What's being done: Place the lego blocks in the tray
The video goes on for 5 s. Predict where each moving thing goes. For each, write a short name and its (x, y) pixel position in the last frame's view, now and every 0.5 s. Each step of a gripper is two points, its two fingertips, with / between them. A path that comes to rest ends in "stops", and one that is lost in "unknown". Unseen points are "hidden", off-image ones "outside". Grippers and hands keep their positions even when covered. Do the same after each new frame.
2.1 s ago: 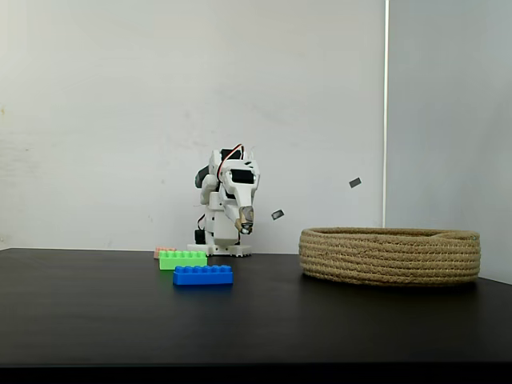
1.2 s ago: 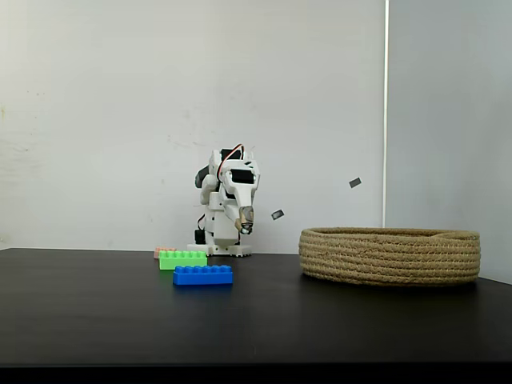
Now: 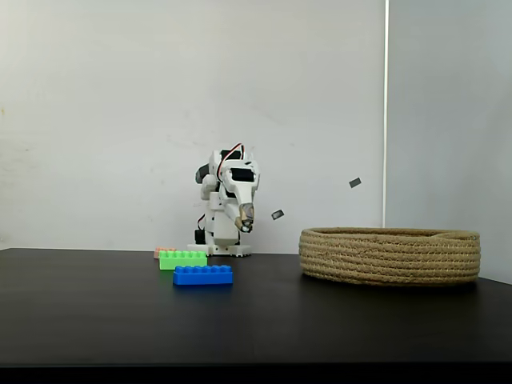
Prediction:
green lego block: (183, 260) (183, 260) (183, 259) (181, 258) (207, 251) (276, 237) (344, 222) hidden hidden hidden hidden
gripper: (252, 234)/(251, 234) (225, 226)/(200, 226) (193, 256)/(136, 254) (191, 278)/(134, 274) (194, 272)/(181, 271) (270, 174)/(256, 175) (346, 184)/(307, 195) (279, 212)/(236, 218) (181, 222)/(125, 216) (185, 296)/(120, 291) (213, 301)/(153, 297)

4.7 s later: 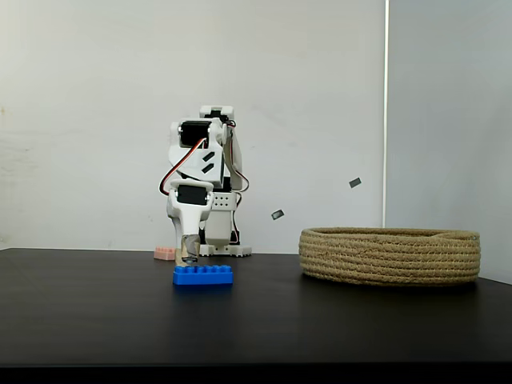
blue lego block: (203, 275) (203, 275) (205, 268) (266, 210) (320, 185) hidden hidden hidden hidden hidden hidden
gripper: (191, 295)/(128, 291) (222, 306)/(167, 303) (223, 303)/(208, 303) (286, 237)/(273, 238) (349, 162)/(333, 168) (342, 175)/(304, 190) (197, 201)/(175, 209) (183, 253)/(160, 256) (198, 263)/(189, 263) (189, 263)/(166, 264) (183, 266)/(160, 266)

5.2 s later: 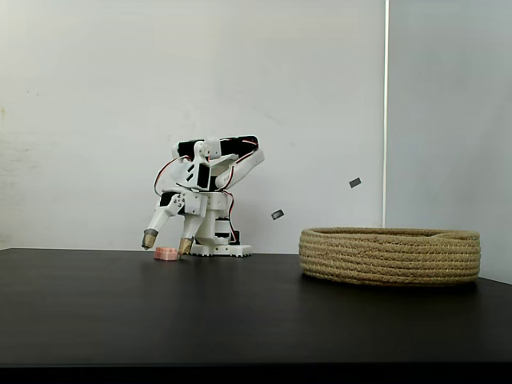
pink lego block: (166, 254) (162, 254) (184, 171) (226, 109) (272, 138) (302, 169) (342, 180) hidden hidden hidden hidden
gripper: (178, 265)/(155, 266) (169, 265)/(162, 265) (175, 172)/(166, 178) (244, 92)/(232, 101) (283, 129)/(272, 139) (313, 164)/(304, 173) (356, 178)/(345, 187) (370, 187)/(335, 211) (308, 238)/(307, 238) (239, 207)/(239, 207) (244, 223)/(244, 223)

